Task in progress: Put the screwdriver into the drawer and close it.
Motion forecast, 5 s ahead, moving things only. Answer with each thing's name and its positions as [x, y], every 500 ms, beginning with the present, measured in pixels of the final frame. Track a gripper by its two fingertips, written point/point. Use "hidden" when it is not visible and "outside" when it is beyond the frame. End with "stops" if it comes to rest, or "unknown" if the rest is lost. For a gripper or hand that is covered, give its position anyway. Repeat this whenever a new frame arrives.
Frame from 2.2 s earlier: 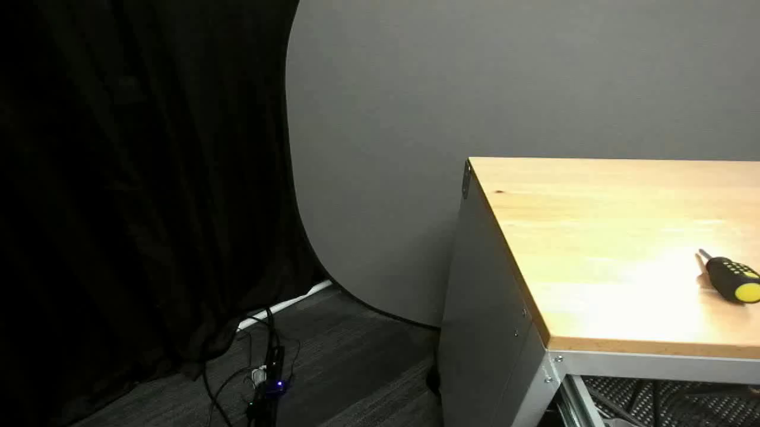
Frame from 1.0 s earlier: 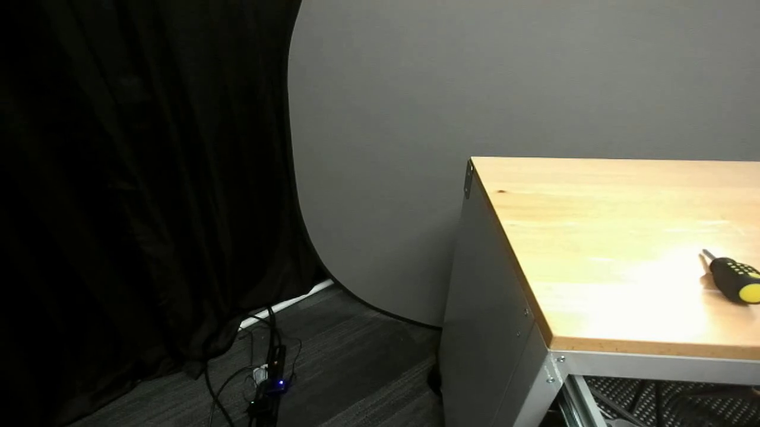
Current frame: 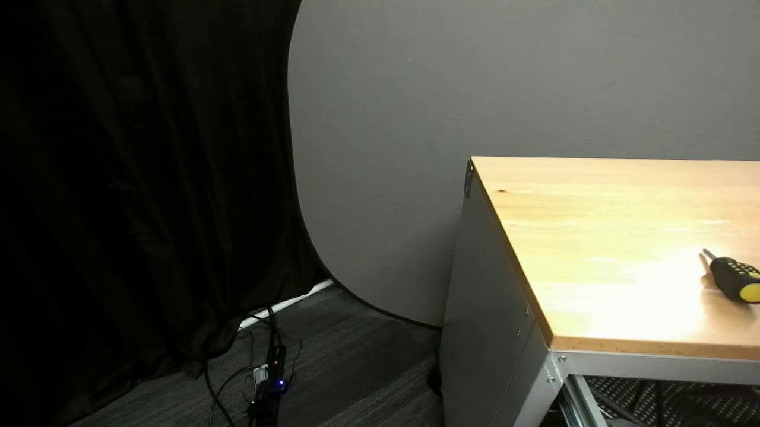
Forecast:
black and yellow screwdriver: [733, 278] [733, 278] [733, 278] [732, 277] [723, 269] [713, 261] [701, 267] [701, 267] [725, 272] [758, 278] hidden
black robot gripper: outside outside outside [746, 321]/[759, 296] [715, 301]/[754, 283] [684, 280]/[748, 270] [666, 249]/[749, 256] [666, 270]/[727, 266] [704, 269]/[729, 261] [741, 272]/[759, 266] outside

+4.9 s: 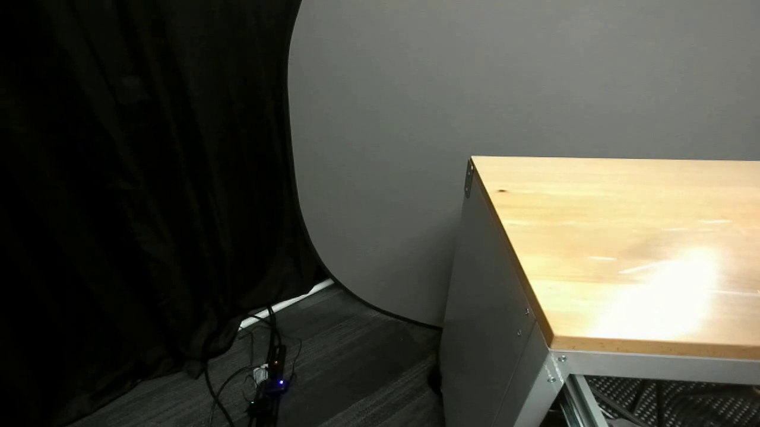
black and yellow screwdriver: hidden hidden hidden hidden hidden hidden hidden [750, 413] [708, 416] [677, 422] [638, 393]

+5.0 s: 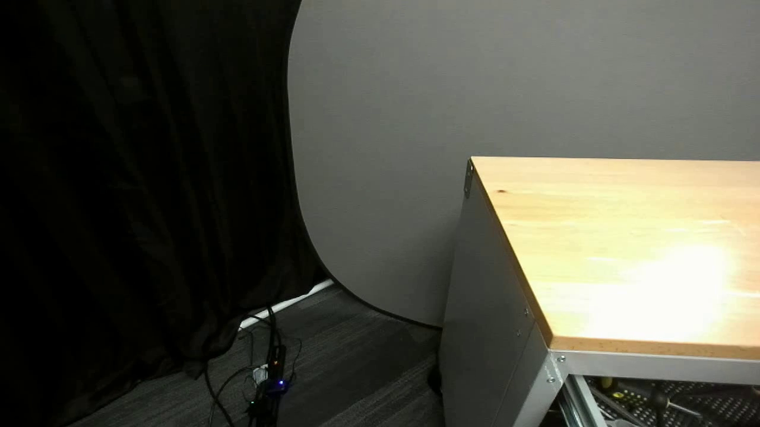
metal tool drawer: [677, 413] [677, 413] [677, 413] [677, 413] [677, 413] [677, 412] [674, 407] [672, 404] [670, 402] [666, 398] [663, 394]

